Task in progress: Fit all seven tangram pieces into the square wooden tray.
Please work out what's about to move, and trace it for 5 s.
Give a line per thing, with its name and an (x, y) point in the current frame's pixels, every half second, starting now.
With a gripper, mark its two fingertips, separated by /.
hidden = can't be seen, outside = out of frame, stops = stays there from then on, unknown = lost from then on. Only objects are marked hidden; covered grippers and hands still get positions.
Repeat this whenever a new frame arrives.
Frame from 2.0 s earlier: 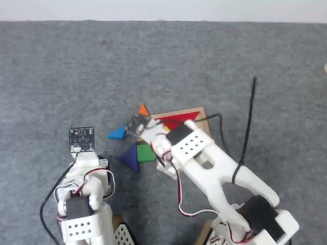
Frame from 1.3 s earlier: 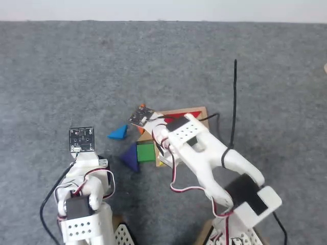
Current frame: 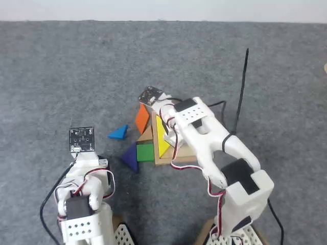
orange parallelogram: (142, 119) (142, 119) (142, 119) (142, 119) (142, 119) (142, 119) (133, 114) (124, 110) (116, 104) (113, 101) (112, 101)
small tan triangle: (146, 135) (146, 135) (146, 135) (146, 135) (146, 135) (146, 135) (143, 136) (141, 137) stops
left gripper: (92, 159)/(100, 158) (92, 159)/(100, 158) (89, 159)/(97, 160) (86, 159)/(95, 161) (97, 146)/(107, 150) (131, 113)/(141, 120) (125, 109)/(136, 116) (118, 106)/(130, 112) (107, 95)/(118, 100) (107, 93)/(118, 99) (110, 95)/(121, 103)
right gripper: (166, 135)/(176, 128) (181, 130)/(192, 124) (205, 143)/(216, 139) (228, 156)/(239, 153) (242, 162)/(253, 160) (241, 156)/(252, 154) stops

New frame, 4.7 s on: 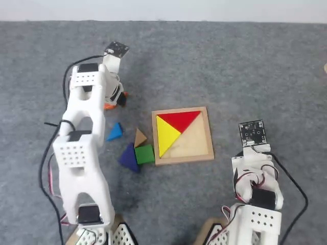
orange parallelogram: (113, 101) (112, 101) (116, 104) (154, 115) (186, 120) (198, 125) (197, 129) stops
left gripper: (111, 95)/(123, 103) (109, 94)/(119, 102) (115, 95)/(126, 104) (152, 107)/(165, 111) (181, 115)/(195, 117) (191, 120)/(206, 122) (184, 109)/(200, 110) (138, 94)/(153, 96) (127, 113)/(141, 117) (128, 135)/(140, 140) (131, 131)/(144, 136)
right gripper: (240, 156)/(251, 154) (240, 156)/(251, 154) (240, 156)/(251, 154) (240, 156)/(251, 154) (254, 158)/(265, 159) (258, 159)/(269, 160) (257, 158)/(268, 159) (257, 158)/(267, 159) (255, 158)/(266, 159) stops

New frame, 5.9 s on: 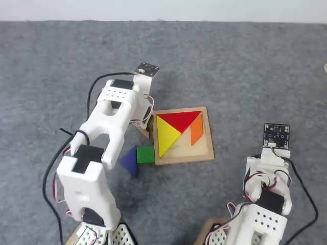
small tan triangle: (144, 131) (142, 131) (137, 133) (132, 133) (131, 130) (131, 123) (131, 113) (132, 113) (126, 114) (121, 115) (119, 116)
left gripper: (137, 125)/(150, 129) (136, 126)/(150, 132) (134, 119)/(147, 125) (131, 115)/(143, 121) (128, 122)/(141, 129) (125, 121)/(138, 129) (124, 110)/(134, 116) (123, 110)/(134, 118) (121, 104)/(132, 111) (119, 99)/(129, 104) (113, 108)/(126, 112)

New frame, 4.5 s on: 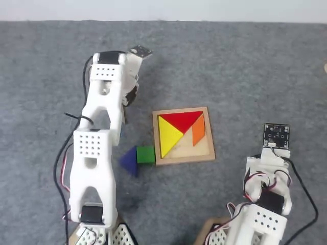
small tan triangle: (121, 115) (119, 116) (118, 116) (118, 110) (158, 116) (181, 133) (186, 140) (183, 141) (178, 141) stops
left gripper: (119, 99)/(129, 104) (113, 108)/(126, 112) (112, 117)/(125, 119) (113, 109)/(125, 112) (154, 112)/(165, 117) (177, 128)/(188, 133) (180, 133)/(192, 137) (177, 131)/(188, 135) (173, 129)/(182, 133) (171, 134)/(181, 139) (172, 135)/(181, 140)

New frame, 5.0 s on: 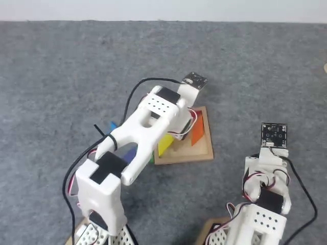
small tan triangle: (178, 141) (178, 141) (178, 141) (177, 140) (177, 140) (178, 140) (179, 140) (180, 141) (181, 141) (182, 141) (184, 137)
left gripper: (172, 135)/(181, 140) (172, 135)/(181, 140) (178, 135)/(187, 140) (173, 135)/(182, 140) (176, 137)/(186, 143) (182, 146)/(191, 152) (177, 144)/(186, 150) (169, 134)/(178, 139) (162, 135)/(171, 140) (172, 146)/(180, 151) (178, 142)/(187, 147)

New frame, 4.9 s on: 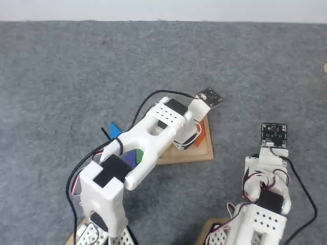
orange parallelogram: (199, 130) (199, 124) (199, 124) (199, 123) (200, 126) (200, 126) (200, 126) (200, 126) hidden hidden hidden
small tan triangle: (184, 138) (185, 132) (185, 132) (185, 132) (188, 137) (193, 143) stops
left gripper: (177, 143)/(186, 149) (181, 134)/(190, 140) (177, 134)/(185, 140) (167, 130)/(175, 135) (173, 136)/(181, 141) (173, 138)/(182, 143) (117, 110)/(128, 110) (102, 103)/(111, 100) stops
right gripper: (252, 157)/(263, 158) (252, 157)/(263, 158) (252, 157)/(263, 158) (252, 157)/(263, 158) (252, 157)/(263, 158) (252, 157)/(263, 158) (227, 156)/(238, 152) (195, 144)/(204, 138) (192, 141)/(201, 135) (190, 138)/(199, 132) (189, 136)/(198, 131)

